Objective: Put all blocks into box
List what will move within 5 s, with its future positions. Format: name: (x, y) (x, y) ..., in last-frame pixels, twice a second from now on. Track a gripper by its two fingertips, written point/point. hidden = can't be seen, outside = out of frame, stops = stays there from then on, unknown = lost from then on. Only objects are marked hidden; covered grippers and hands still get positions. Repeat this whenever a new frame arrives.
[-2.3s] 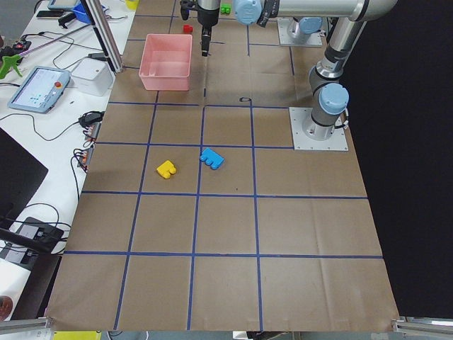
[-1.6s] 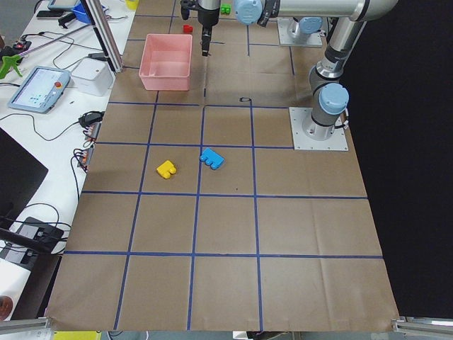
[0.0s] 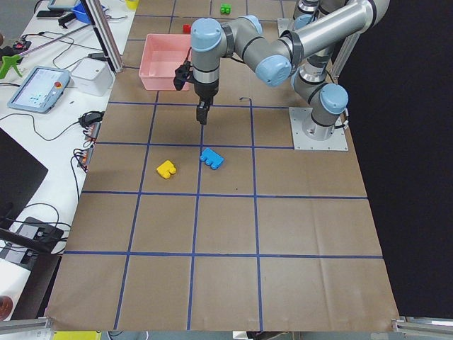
blue block: (212, 159) (212, 159) (212, 159) (212, 159) (212, 159) (212, 159) (210, 158) (196, 146) (177, 119) (164, 91) (150, 63)
robot's left gripper: (204, 125)/(211, 107) (202, 134)/(218, 120) (198, 150)/(214, 137) (198, 159)/(212, 147) (202, 162)/(216, 150) (204, 163)/(217, 151) (203, 161)/(212, 153) (188, 153)/(196, 143) (169, 126)/(173, 114) (143, 91)/(144, 79) (137, 61)/(138, 51)
robot's right gripper: outside outside (218, 1)/outside (222, 6)/outside (222, 8)/(223, 1) (224, 11)/(225, 4) (226, 11)/(228, 3) (226, 11)/(227, 4) (226, 12)/(228, 6) (227, 13)/(228, 8) (223, 6)/(224, 1)

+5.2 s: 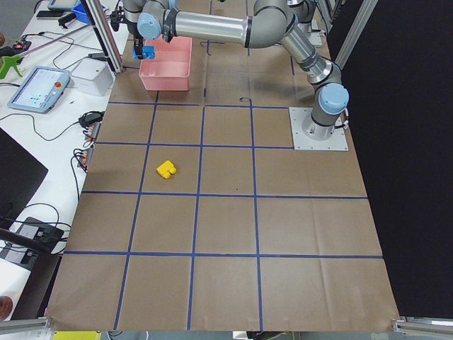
blue block: (144, 52) (152, 57) (158, 59) hidden hidden hidden hidden (161, 70) stops
green block: hidden hidden hidden hidden hidden (187, 14) (186, 38) (184, 63) (183, 70) stops
robot's left gripper: (142, 60)/(143, 51) (152, 66)/(153, 57) (156, 64)/(157, 53) (148, 63)/(149, 50) (140, 90)/(140, 75) (136, 132)/(135, 114) (148, 160)/(140, 143) (168, 170)/(152, 158) (164, 169)/(149, 157) (168, 171)/(154, 160) (173, 174)/(160, 163)
robot's right gripper: (222, 0)/outside outside outside outside outside (177, 23)/(172, 18) (173, 41)/(167, 36) (175, 42)/(166, 37) (181, 30)/(174, 25) (188, 6)/outside (189, 12)/(190, 3)

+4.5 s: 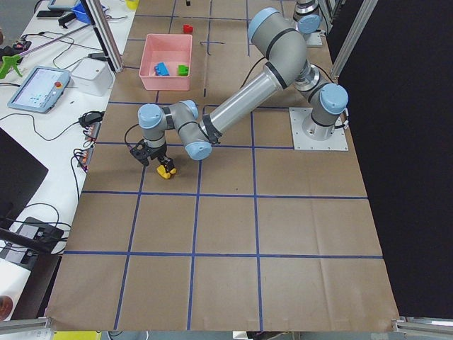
yellow block: (166, 169) (166, 169) (166, 169) (165, 170) (164, 168) (157, 137) (149, 101) (146, 76) (149, 68) (151, 60) (155, 70)
red block: (188, 29) (188, 29) (188, 29) (188, 29) (188, 29) (189, 23) (191, 16) (192, 12) hidden hidden hidden
robot's left gripper: (168, 171)/(154, 160) (173, 174)/(160, 163) (177, 176)/(163, 165) (174, 175)/(164, 166) (171, 172)/(162, 164) (160, 157)/(151, 148) (148, 115)/(143, 104) (149, 76)/(149, 66) (151, 65)/(153, 56) (153, 67)/(155, 58) (152, 59)/(156, 47)
robot's right gripper: (189, 6)/outside (189, 12)/(190, 3) (189, 24)/(190, 16) (188, 31)/(190, 22) (188, 33)/(189, 24) (188, 33)/(189, 28) (188, 26)/(189, 23) (196, 12)/(196, 8) outside outside outside

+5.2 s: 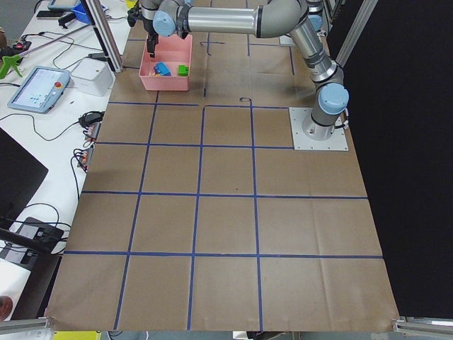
robot's left gripper: (153, 58)/(157, 45) (167, 60)/(171, 47) (197, 59)/(200, 46) (205, 57)/(210, 44) (205, 53)/(210, 39) (206, 54)/(211, 40) (204, 55)/(209, 41) stops
robot's right gripper: outside (192, 20)/(193, 17) (170, 36)/(171, 32) (170, 38)/(172, 30) (171, 39)/(172, 30) (179, 32)/(179, 23) (208, 13)/(208, 3) outside outside stops

